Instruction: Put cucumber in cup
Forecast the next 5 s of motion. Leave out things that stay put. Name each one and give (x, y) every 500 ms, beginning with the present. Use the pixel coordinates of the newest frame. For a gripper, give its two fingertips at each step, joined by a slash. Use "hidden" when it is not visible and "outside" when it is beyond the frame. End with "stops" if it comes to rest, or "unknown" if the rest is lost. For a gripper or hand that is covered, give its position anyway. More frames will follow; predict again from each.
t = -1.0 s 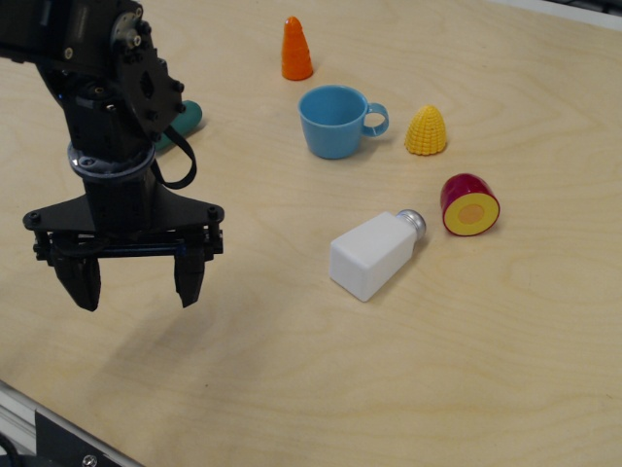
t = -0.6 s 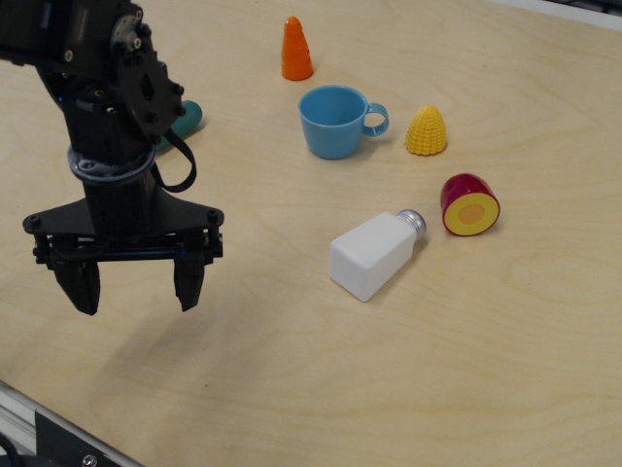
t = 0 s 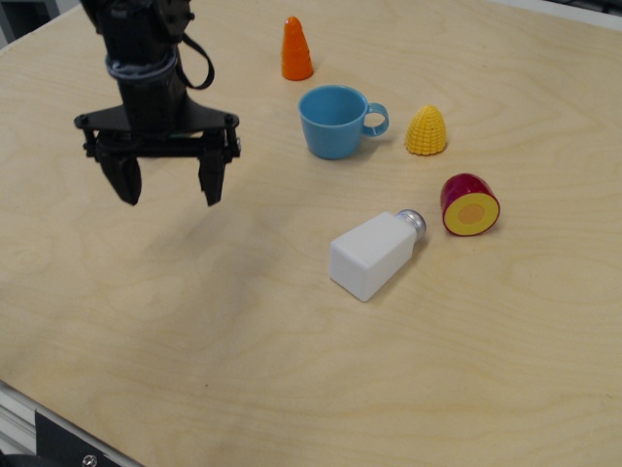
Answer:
green cucumber: (168, 126) (168, 126) (168, 126) (169, 127) (172, 130) (179, 113) (214, 54) (305, 46) (340, 49) (338, 58) (326, 100)
black robot gripper: (132, 204)/(211, 204) (146, 133)/(210, 140) (140, 113)/(197, 123) (152, 118)/(202, 130) (168, 120)/(199, 131) (168, 101)/(202, 110) (195, 39)/(234, 45) (288, 30)/(324, 35) (322, 28)/(356, 34) (318, 37)/(352, 41) (311, 48)/(355, 53)

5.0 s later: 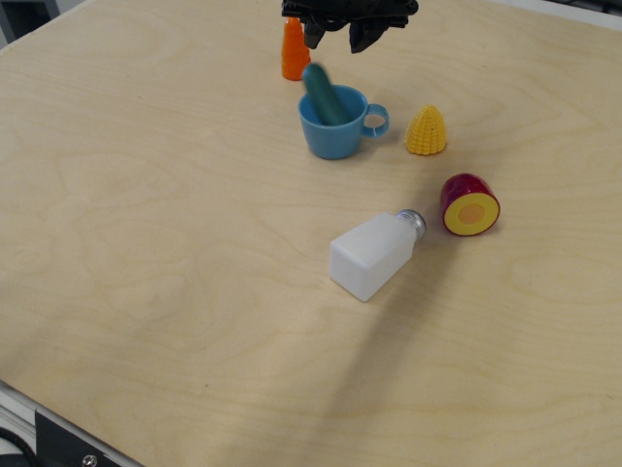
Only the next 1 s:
black robot gripper: (311, 48)/(355, 53) (292, 61)/(352, 65) (275, 47)/(342, 49)

